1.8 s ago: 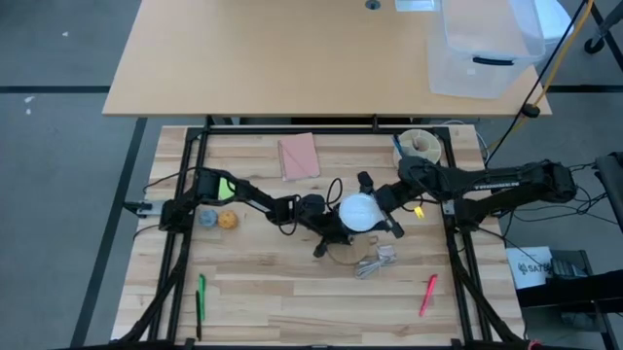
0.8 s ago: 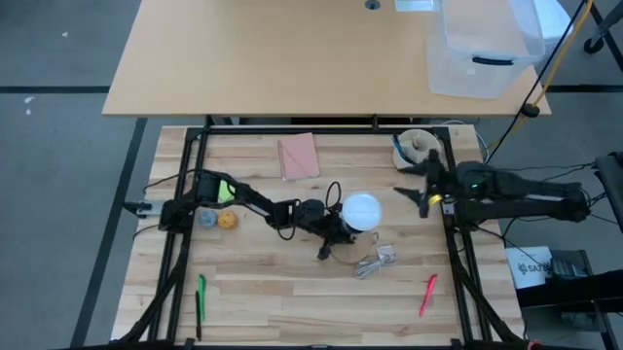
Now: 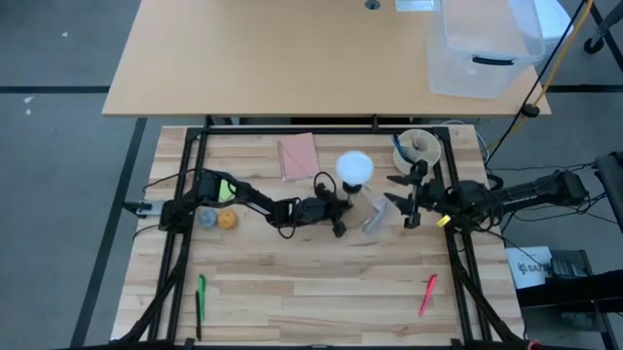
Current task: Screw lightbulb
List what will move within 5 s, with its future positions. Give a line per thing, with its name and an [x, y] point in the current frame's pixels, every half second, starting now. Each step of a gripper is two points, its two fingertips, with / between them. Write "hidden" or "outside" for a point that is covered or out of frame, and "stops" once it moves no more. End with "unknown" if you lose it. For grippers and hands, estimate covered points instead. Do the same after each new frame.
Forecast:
white light bulb: [354, 168] [353, 163] [352, 161] [352, 161] [352, 163] [351, 165] [350, 167] [358, 172] [370, 183] stops
lamp with round wooden base and black socket: [349, 201] [348, 197] [348, 196] [348, 196] [348, 197] [348, 197] [348, 198] [349, 204] [353, 213] stops
robot's left gripper: [349, 204]/[350, 206] [347, 197]/[348, 199] [347, 197]/[348, 199] [347, 197]/[348, 199] [347, 197]/[348, 199] [347, 198]/[348, 200] [349, 206]/[350, 208] [351, 210]/[352, 213] [353, 220]/[354, 222] [356, 221]/[356, 224] [359, 215]/[360, 220]
robot's right gripper: [383, 193]/[386, 178] [379, 189]/[383, 172] [359, 186]/[367, 168] [342, 182]/[351, 164] [337, 174]/[344, 161] [338, 173]/[342, 165] [335, 181]/[337, 172] [343, 189]/[341, 179] [359, 201]/[354, 192] stops

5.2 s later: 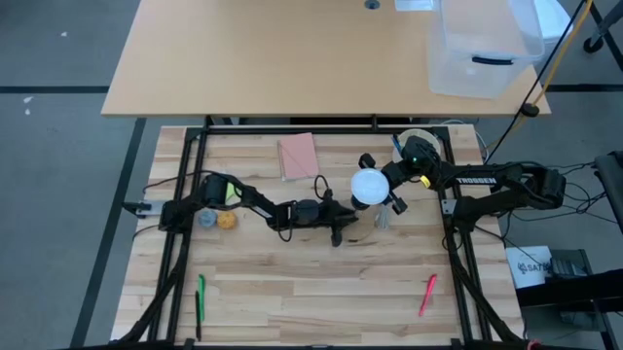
white light bulb: [369, 187] [369, 186] [368, 185] [368, 181] [366, 173] [358, 167] [349, 160] [341, 154] [342, 155] [342, 156] [344, 160]
lamp with round wooden base and black socket: [353, 216] [353, 216] [354, 215] [354, 213] [353, 208] [348, 203] [342, 197] [337, 192] [337, 192] [338, 192] [340, 196]
bundled grey power cord: [383, 213] [383, 213] [383, 213] [383, 213] [382, 211] [375, 202] [369, 193] [362, 185] [364, 186] stops
robot's left gripper: [359, 214]/[360, 220] [363, 205]/[365, 213] [365, 205]/[366, 208] [365, 205]/[366, 207] [360, 196]/[361, 199] [349, 188]/[350, 190] [342, 180]/[344, 181] [341, 179]/[343, 180] [341, 178]/[343, 180] [342, 180]/[344, 182] [347, 185]/[349, 186]
robot's right gripper: [359, 205]/[353, 196] [359, 205]/[353, 196] [358, 204]/[352, 195] [360, 206]/[352, 195] [360, 193]/[353, 179] [358, 179]/[356, 164] [348, 170]/[351, 157] [339, 172]/[342, 159] [329, 169]/[333, 156] stops

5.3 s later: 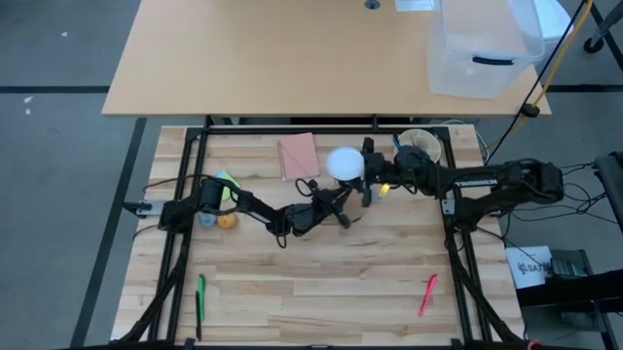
white light bulb: [345, 163] [357, 179] [370, 194] [376, 203] [370, 201] [366, 200] [367, 198] [368, 194] [367, 186] [366, 178] [356, 162]
lamp with round wooden base and black socket: [343, 199] [346, 212] [349, 225] [352, 233] [353, 233] [355, 232] [356, 230] [356, 226] [356, 219] [356, 212] [349, 200]
bundled grey power cord: [370, 189] [367, 190] [365, 191] [363, 192] [362, 194] [362, 195] [362, 195] [363, 195] [364, 193] [365, 192] [357, 181]
robot's left gripper: [352, 190]/[354, 192] [364, 205]/[365, 207] [365, 224]/[365, 226] [359, 238]/[358, 240] [359, 237]/[358, 239] [365, 223]/[364, 226] [364, 228]/[364, 230] [363, 229]/[363, 231] [364, 227]/[363, 229] [364, 209]/[364, 211] [353, 186]/[354, 188]
robot's right gripper: [333, 177]/[334, 166] [348, 193]/[345, 181] [362, 215]/[355, 205] [367, 225]/[358, 216] [361, 225]/[349, 212] [358, 215]/[346, 198] [361, 213]/[350, 198] [363, 211]/[351, 191] [375, 205]/[365, 183] [380, 201]/[374, 179] [367, 179]/[369, 157]

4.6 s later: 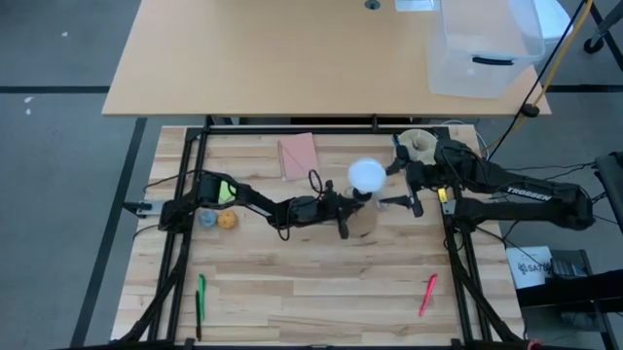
white light bulb: [366, 176] [354, 159] [346, 149] [346, 149] [347, 148] [349, 148] [350, 149] [353, 152] [354, 162] [351, 186] [343, 208]
lamp with round wooden base and black socket: [356, 211] [347, 198] [342, 190] stops
bundled grey power cord: [365, 192] [355, 178] [349, 170] stops
robot's left gripper: [363, 204]/[363, 206] [350, 183]/[352, 184] [345, 178]/[347, 179] [346, 178]/[348, 180] [351, 184]/[352, 185] [352, 185]/[353, 186] [343, 186]/[351, 194] [344, 189]/[349, 194] [325, 194]/[325, 194] [281, 183]/[281, 183] [262, 179]/[262, 179]
robot's right gripper: [379, 200]/[373, 178] [363, 177]/[365, 156] [340, 164]/[347, 146] [338, 161]/[344, 142] [338, 164]/[342, 149] [340, 162]/[343, 147] [349, 159]/[353, 143] [352, 161]/[355, 146] [351, 169]/[353, 153] [351, 196]/[349, 179] [344, 220]/[340, 205]

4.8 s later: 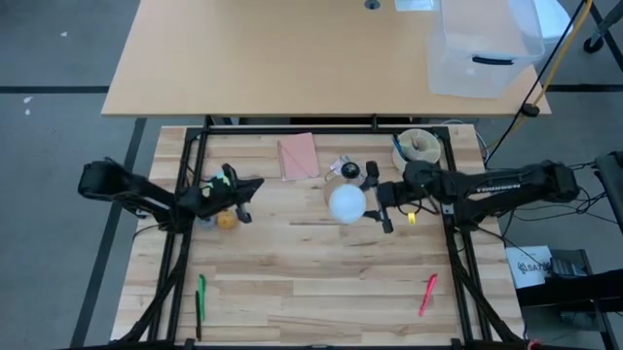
white light bulb: [348, 203] [336, 215] [324, 226] [320, 229] [318, 230] [317, 230] [319, 231] [321, 233] [322, 239] [323, 246] [326, 251]
robot's left gripper: [265, 181]/[265, 181] [261, 183]/[261, 183] [259, 182]/[259, 182] [250, 185]/[250, 185] [249, 189]/[249, 189] stops
robot's right gripper: [349, 212]/[345, 196] [337, 226]/[333, 212] [327, 234]/[323, 221] [321, 240]/[318, 228] [319, 242]/[316, 230] [319, 238]/[317, 226] [324, 236]/[322, 225] [322, 237]/[320, 220] [334, 223]/[330, 202] [379, 192]/[379, 191] [396, 201]/[396, 201]

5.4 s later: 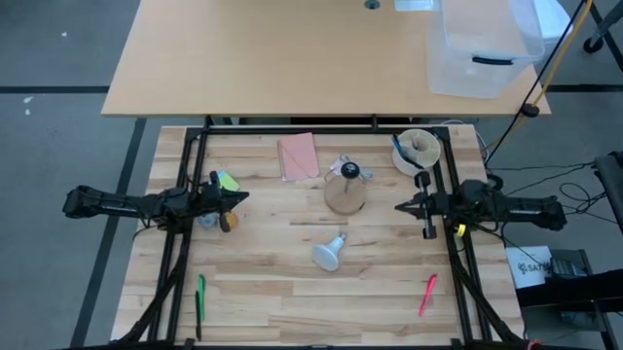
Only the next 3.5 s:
white light bulb: [328, 253] [326, 250] [324, 246] [321, 241] [320, 236] [319, 234] [320, 237] [321, 242]

